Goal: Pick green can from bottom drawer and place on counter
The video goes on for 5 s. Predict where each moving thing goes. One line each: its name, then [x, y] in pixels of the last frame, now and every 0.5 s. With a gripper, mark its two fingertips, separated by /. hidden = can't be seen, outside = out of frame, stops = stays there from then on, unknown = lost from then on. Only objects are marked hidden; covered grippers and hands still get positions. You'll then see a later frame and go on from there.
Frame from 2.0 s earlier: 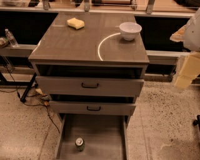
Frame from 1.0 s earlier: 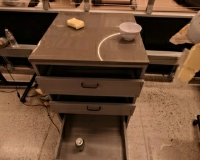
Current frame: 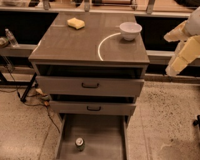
robot gripper with yellow fingers: [169, 74]/[165, 38] [165, 88]/[162, 51] [162, 119]/[160, 81] [164, 133]/[163, 98] [153, 138]/[157, 102] [135, 142]/[141, 113] [117, 147]/[125, 123] [107, 152]/[117, 129] [105, 154]/[115, 129] [98, 156]/[107, 132] [91, 159]/[99, 135]

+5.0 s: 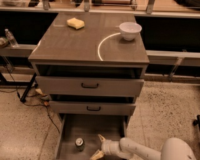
green soda can: [80, 144] [80, 144] [80, 144] [80, 144] [78, 145] [84, 142] [96, 138] [107, 133] [114, 128] [114, 124] [116, 109]
robot gripper with yellow fingers: [91, 159]/[99, 135] [86, 157]/[94, 134] [81, 157]/[89, 133] [77, 153]/[83, 136] [74, 151]/[79, 140] [80, 148]/[86, 137] [91, 143]/[97, 133] [101, 138]/[108, 127] [109, 133]/[115, 121] [108, 128]/[114, 116] [110, 114]/[117, 100]

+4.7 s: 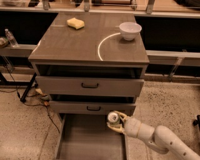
green soda can: [113, 120] [118, 104] [120, 85] [117, 68] [109, 59] [101, 43] [95, 41] [94, 41] stops
robot gripper with yellow fingers: [107, 124]/[114, 112] [111, 109]/[118, 95] [111, 92]/[121, 74] [107, 76]/[120, 58] [100, 66]/[114, 51] [92, 50]/[106, 37] [87, 47]/[101, 35] [86, 47]/[99, 36] [87, 49]/[100, 39] [89, 53]/[106, 38] [91, 58]/[112, 38]

